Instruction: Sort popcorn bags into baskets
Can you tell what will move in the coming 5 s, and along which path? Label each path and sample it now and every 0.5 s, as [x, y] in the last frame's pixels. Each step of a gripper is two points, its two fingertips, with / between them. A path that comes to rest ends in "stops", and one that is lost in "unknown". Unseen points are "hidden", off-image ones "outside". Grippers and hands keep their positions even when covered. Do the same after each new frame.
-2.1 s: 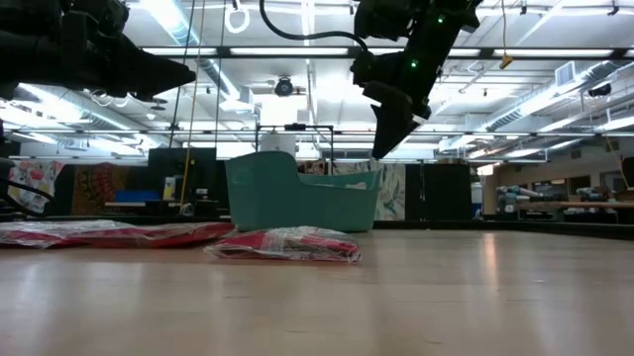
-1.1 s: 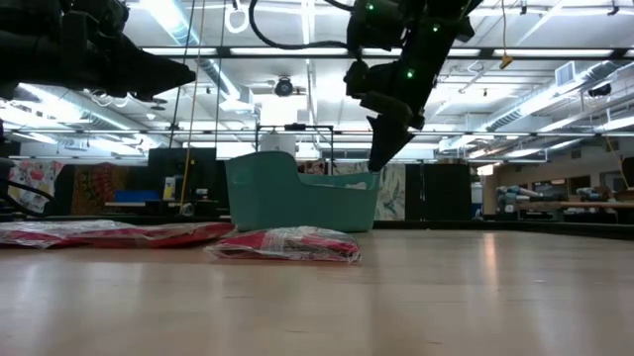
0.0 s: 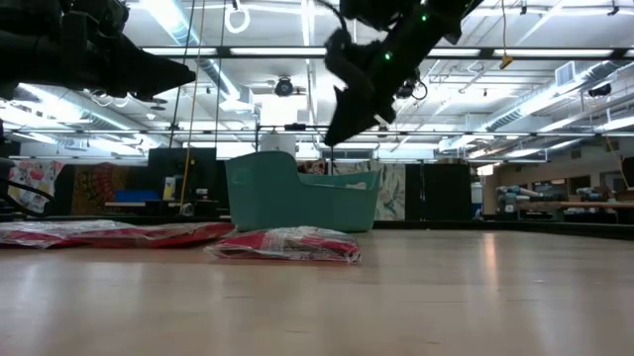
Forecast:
red popcorn bag: [284, 244] [284, 244] [284, 244] [373, 243] [402, 241] [403, 241] [399, 240] [390, 238] [380, 236] stops
robot's right gripper: [325, 143]/[329, 145] [289, 109]/[293, 114] [251, 188]/[255, 188] [370, 238]/[369, 234] [361, 167]/[360, 166] [338, 212]/[348, 212] [392, 219]/[408, 215] [386, 238]/[390, 230] [351, 204]/[342, 196] [347, 203]/[351, 199] [371, 231]/[377, 224]

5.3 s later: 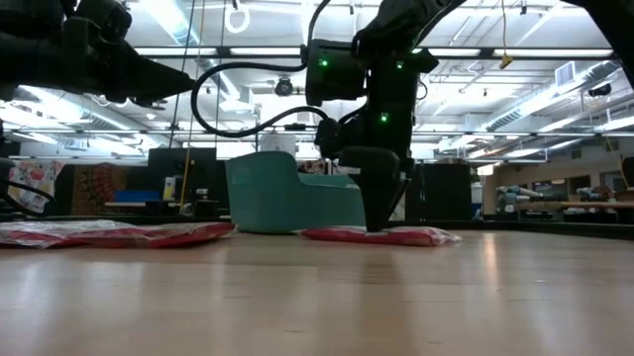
red popcorn bag: [378, 235] [379, 218] [376, 195] [366, 165] [331, 139] [319, 162] [323, 185] stops
robot's left gripper: [195, 83]/[190, 79] [195, 83]/[190, 79] [195, 83]/[190, 79] [195, 83]/[190, 79] [195, 82]/[190, 78] [195, 82]/[190, 78] [195, 82]/[190, 78] [195, 82]/[190, 78] [192, 113]/[187, 107] [176, 116]/[167, 102] [152, 125]/[138, 106]
robot's right gripper: [377, 242]/[383, 238] [385, 227]/[386, 226] [373, 177]/[373, 177] [370, 151]/[370, 151] [330, 115]/[330, 115] [309, 130]/[309, 129] [314, 140]/[317, 137] [282, 109]/[286, 113] [326, 154]/[329, 151] [307, 128]/[311, 125] [348, 118]/[349, 111]

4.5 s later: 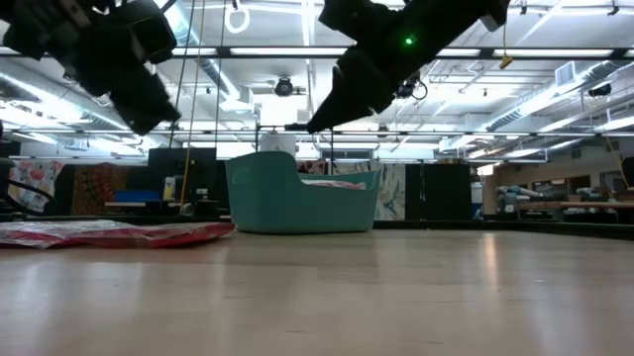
red popcorn bag: [151, 235] [151, 235] [151, 235] [151, 235] [151, 235] [152, 235] [154, 234] [158, 212] [164, 178] [175, 134] [200, 90]
robot's left gripper: [176, 116]/[167, 102] [152, 125]/[138, 106] [145, 175]/[128, 167] [159, 201]/[128, 204] [178, 190]/[156, 199] [198, 190]/[183, 202] [193, 224]/[180, 245] [181, 232]/[181, 233] [204, 109]/[203, 109] [205, 51]/[205, 51] [217, 4]/[217, 4]
robot's right gripper: [307, 128]/[311, 125] [348, 118]/[349, 111] [360, 97]/[362, 92] [353, 96]/[355, 92] stops

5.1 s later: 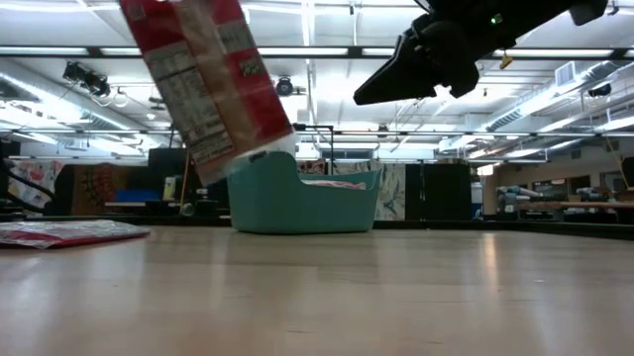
red popcorn bag: [205, 81] [265, 56] [295, 109] [294, 161] [301, 173] stops
red popcorn bag: [57, 233] [57, 233] [57, 233] [57, 233] [57, 233] [57, 233] [57, 233] [78, 233] [170, 234] [192, 234] [192, 234]
robot's left gripper: outside outside [295, 63]/[295, 63] [293, 124]/[294, 124] [274, 148]/[278, 148] [225, 125]/[220, 112] [105, 160]/[94, 150] [88, 226]/[70, 233] [230, 199]/[215, 211] [210, 179]/[198, 185] [199, 147]/[188, 150]
robot's right gripper: [355, 99]/[355, 96] [381, 86]/[384, 80] [376, 93]/[379, 87] [378, 100]/[382, 95] [380, 105]/[382, 100] [379, 105]/[382, 101] [379, 105]/[380, 101] [372, 99]/[374, 96] [352, 99]/[354, 97] [333, 125]/[333, 126] [264, 154]/[268, 152]

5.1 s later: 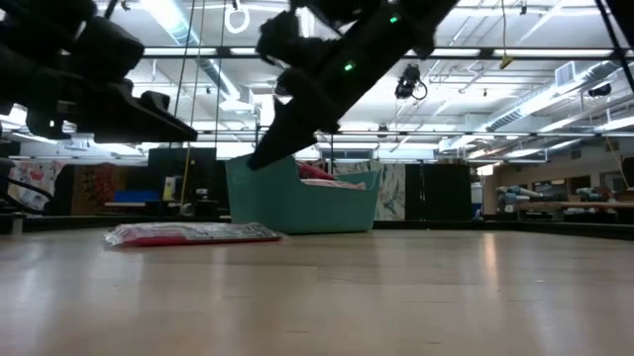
red popcorn bag: [192, 234] [192, 234] [192, 234] [192, 234] [192, 234] [192, 234] [192, 234] [192, 234] [213, 234] [266, 238] [267, 238]
robot's left gripper: [196, 135]/[186, 136] [184, 123]/[173, 123] [183, 121]/[173, 121] [183, 121]/[173, 120] [183, 122]/[172, 121] [183, 124]/[172, 123] [180, 133]/[169, 132] [180, 136]/[169, 135] stops
robot's right gripper: [252, 162]/[257, 160] [229, 191]/[238, 185] [244, 217]/[248, 206] [254, 221]/[254, 216] [260, 215]/[260, 214] [252, 190]/[253, 189] [202, 153]/[204, 152] [156, 183]/[162, 179] [237, 239]/[238, 233] [272, 179]/[271, 176] [259, 230]/[253, 220]

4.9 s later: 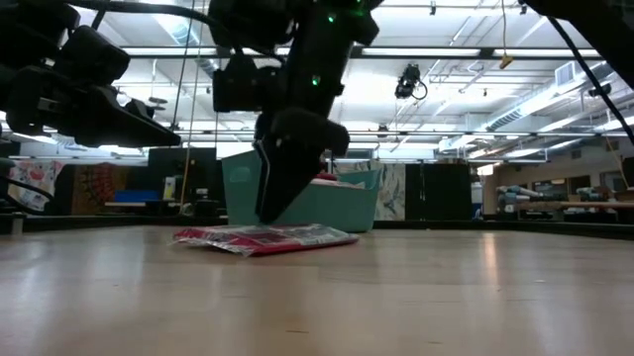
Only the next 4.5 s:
red popcorn bag: [266, 238] [272, 238] [287, 228] [298, 185] [310, 143] [307, 158] [305, 169] stops
robot's left gripper: [179, 139]/[169, 138] [179, 140]/[168, 139] [179, 140]/[168, 139] [179, 140]/[168, 139] [179, 140]/[169, 138] [179, 140]/[169, 138] [178, 143]/[167, 142] [168, 129]/[155, 124] [153, 109]/[141, 104] [146, 84]/[131, 78]
robot's right gripper: [264, 217]/[260, 210] [271, 240]/[268, 234] [281, 211]/[281, 211] [326, 136]/[326, 136] [312, 125]/[312, 124] [289, 141]/[289, 141] [313, 149]/[314, 147] [328, 134]/[330, 132] [331, 136]/[333, 134] [339, 124]/[342, 125]

